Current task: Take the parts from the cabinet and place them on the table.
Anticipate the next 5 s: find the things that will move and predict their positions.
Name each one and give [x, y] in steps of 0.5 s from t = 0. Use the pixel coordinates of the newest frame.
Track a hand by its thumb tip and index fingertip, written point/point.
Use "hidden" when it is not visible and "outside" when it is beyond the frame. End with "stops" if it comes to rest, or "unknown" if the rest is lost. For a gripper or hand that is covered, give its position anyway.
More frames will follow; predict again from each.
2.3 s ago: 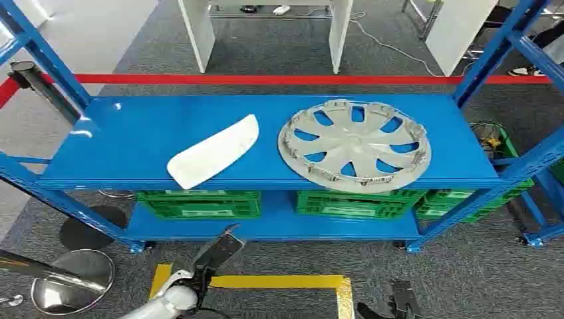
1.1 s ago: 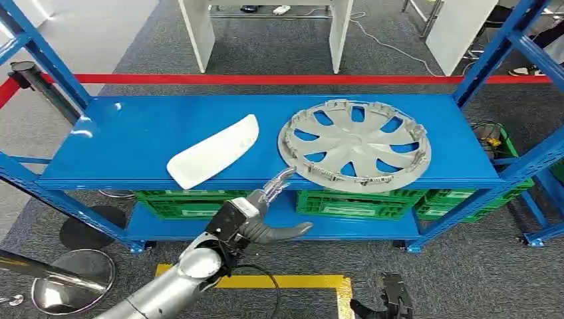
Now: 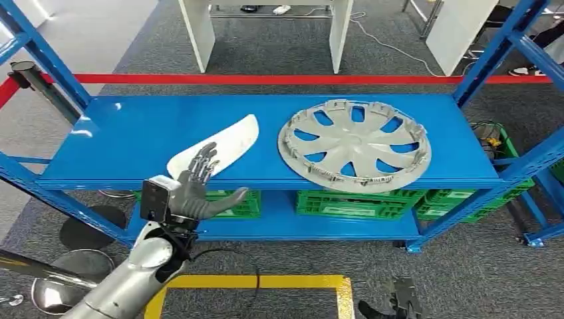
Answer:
white curved plastic panel: [214, 152] [214, 152] [214, 152] [214, 152] [214, 152] [214, 152] [216, 151] [216, 146] [208, 140] [203, 136] [202, 114]
left robot hand: [246, 189]/[215, 145] [222, 194]/[182, 151] [212, 205]/[173, 158] [211, 210]/[174, 163] [209, 201]/[179, 158] [207, 192]/[184, 153] [205, 182]/[188, 149] [201, 172]/[193, 151] [194, 167]/[195, 156] [190, 162]/[190, 153] [192, 147]/[188, 137]
right robot hand: [360, 304]/[395, 298] [370, 308]/[407, 302] [382, 314]/[420, 310] [385, 314]/[421, 310] [381, 310]/[417, 305] [377, 307]/[412, 300] [373, 304]/[408, 296] [369, 301]/[404, 292] [368, 298]/[401, 289] stops

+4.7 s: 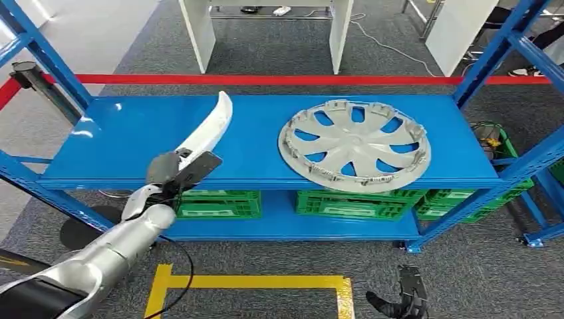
white curved plastic panel: [202, 135] [203, 100] [197, 95] [191, 90] [185, 85] [174, 78] [158, 74] [137, 77] [120, 81] [119, 84] [111, 84]
left robot hand: [190, 160]/[189, 152] [194, 138]/[188, 127] [190, 136]/[183, 124] [186, 134]/[178, 122] [182, 132]/[173, 119] [173, 128]/[162, 115] [160, 125]/[148, 113] [143, 128]/[128, 117] [128, 133]/[112, 122] [125, 135]/[110, 124] [117, 135]/[101, 125]
right robot hand: [368, 294]/[402, 286] [371, 295]/[405, 287] [369, 295]/[403, 287] [368, 294]/[401, 286] [368, 293]/[402, 286] [371, 293]/[404, 284] [369, 293]/[402, 284] [367, 295]/[400, 285] [368, 290]/[397, 286] [375, 288]/[395, 290] [381, 289]/[393, 292]

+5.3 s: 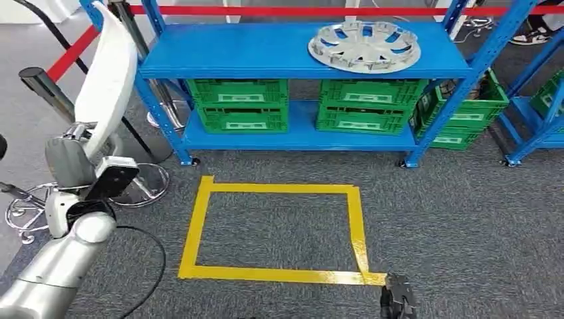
white curved plastic panel: [107, 84] [105, 85] [110, 86] [112, 87] [114, 88] [115, 89] [119, 89] [122, 89] [124, 89] [123, 88] [118, 87]
left robot hand: [112, 136]/[95, 125] [110, 136]/[93, 127] [115, 135]/[98, 126] [116, 136]/[98, 127] [117, 137]/[99, 128] [118, 138]/[100, 129] [121, 137]/[102, 128] [123, 137]/[104, 128] [125, 137]/[106, 127] [125, 136]/[106, 126] [120, 136]/[101, 126]

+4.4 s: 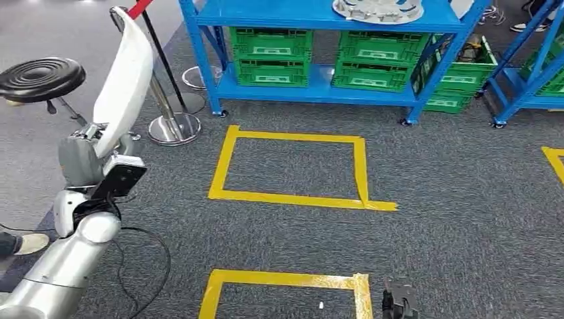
white curved plastic panel: [124, 88] [119, 87] [114, 87] [110, 86] [110, 86] [108, 87] [108, 80] [110, 74] [112, 76] stops
left robot hand: [126, 136]/[107, 126] [121, 136]/[102, 126] [116, 137]/[97, 127] [112, 138]/[93, 128] [112, 137]/[94, 128] [110, 138]/[92, 128] [111, 130]/[93, 120] [113, 123]/[95, 113] [115, 123]/[97, 112] stops
right robot hand: [386, 292]/[394, 300] [385, 292]/[392, 298] [384, 292]/[391, 295] [382, 290]/[390, 293] [383, 290]/[390, 293] [382, 289]/[390, 292] [390, 306]/[401, 305] [396, 318]/[409, 315] [396, 318]/[409, 315] outside outside

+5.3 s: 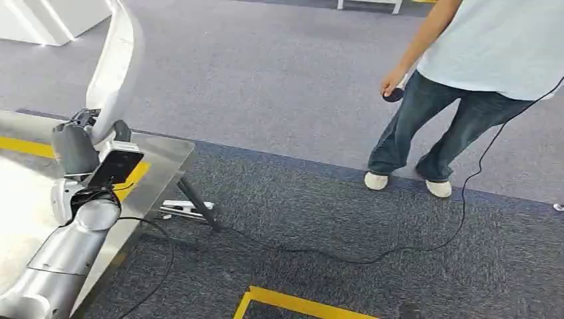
white curved plastic panel: [115, 76] [115, 69] [117, 68] [117, 70] [120, 70] [122, 72] [120, 71] [118, 71] [151, 69] [191, 67] [200, 79]
left robot hand: [119, 122]/[100, 112] [120, 116]/[100, 106] [123, 115]/[103, 105] [123, 118]/[103, 108] [124, 116]/[105, 106] [126, 119]/[107, 108] [124, 118]/[105, 107] [123, 117]/[103, 106] [149, 115]/[132, 103] [181, 113]/[167, 99] [189, 121]/[179, 106]

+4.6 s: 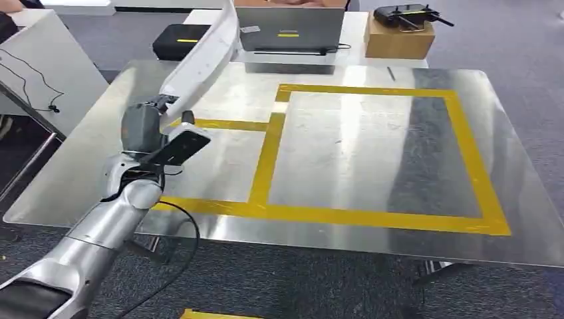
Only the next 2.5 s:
white curved plastic panel: [199, 67] [200, 83] [201, 98] [199, 114] [201, 131] [210, 142]
left robot hand: [188, 113]/[175, 99] [189, 123]/[181, 108] [190, 132]/[187, 118] [188, 144]/[188, 129] [186, 155]/[189, 139] [189, 161]/[197, 141]

